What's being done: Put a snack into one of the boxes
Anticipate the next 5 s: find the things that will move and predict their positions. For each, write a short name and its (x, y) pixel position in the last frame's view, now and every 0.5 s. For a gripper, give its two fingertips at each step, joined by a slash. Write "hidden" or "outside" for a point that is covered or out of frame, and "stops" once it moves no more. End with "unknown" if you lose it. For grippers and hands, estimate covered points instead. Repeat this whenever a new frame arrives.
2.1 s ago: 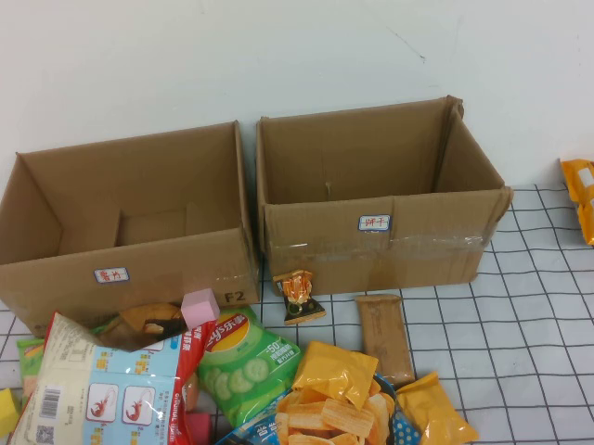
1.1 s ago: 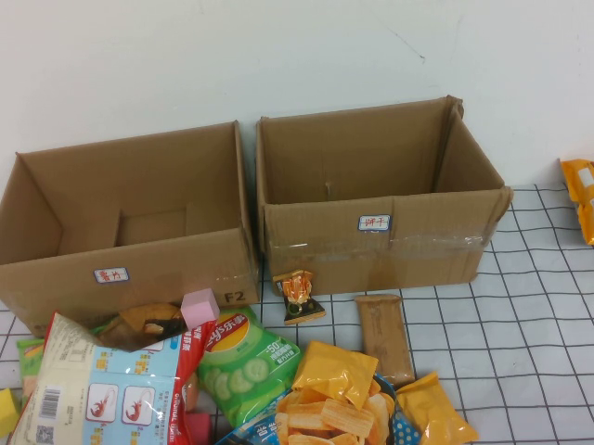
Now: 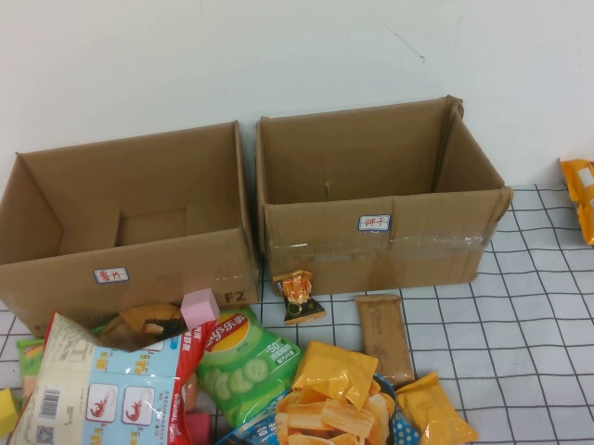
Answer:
yellow snack packet: (336, 373) (336, 373) (336, 373) (336, 373) (336, 373) (336, 373) (334, 374) (330, 363) (323, 261) (316, 113) hidden
robot's right gripper: outside outside outside (511, 325)/(511, 325) (391, 368)/(390, 353) (342, 385)/(352, 335) (332, 392)/(342, 350) (333, 386)/(340, 359) (277, 212)/(291, 183) (312, 122)/(338, 99) (343, 144)/(356, 131)

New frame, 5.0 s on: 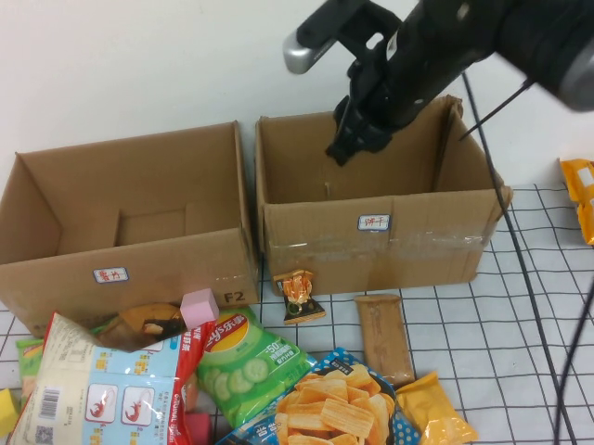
yellow snack packet: (435, 413) (435, 413) (435, 413) (435, 413) (435, 414) (435, 415) (437, 406) (427, 295) (401, 160) (385, 177) hidden
robot's right gripper: (343, 144)/(356, 131) (330, 259)/(330, 259) (384, 387)/(384, 386) outside (438, 399)/(453, 381) (418, 417)/(450, 391) (421, 428)/(445, 408) (429, 339)/(450, 319) (392, 117)/(418, 99) (394, 155)/(424, 140) (468, 92)/(468, 92)

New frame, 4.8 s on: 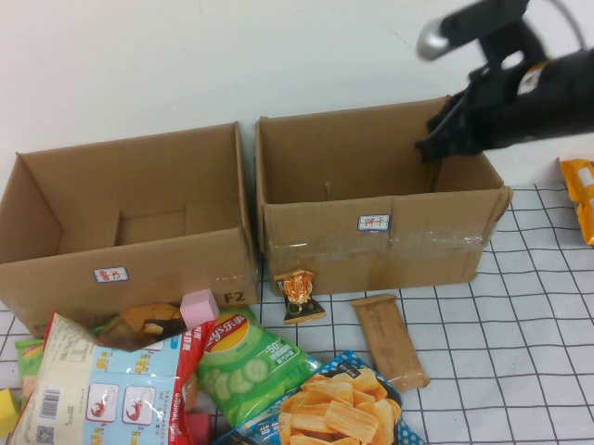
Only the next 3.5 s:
robot's right gripper: (437, 127)/(438, 127) (555, 159)/(555, 159) outside outside outside outside stops

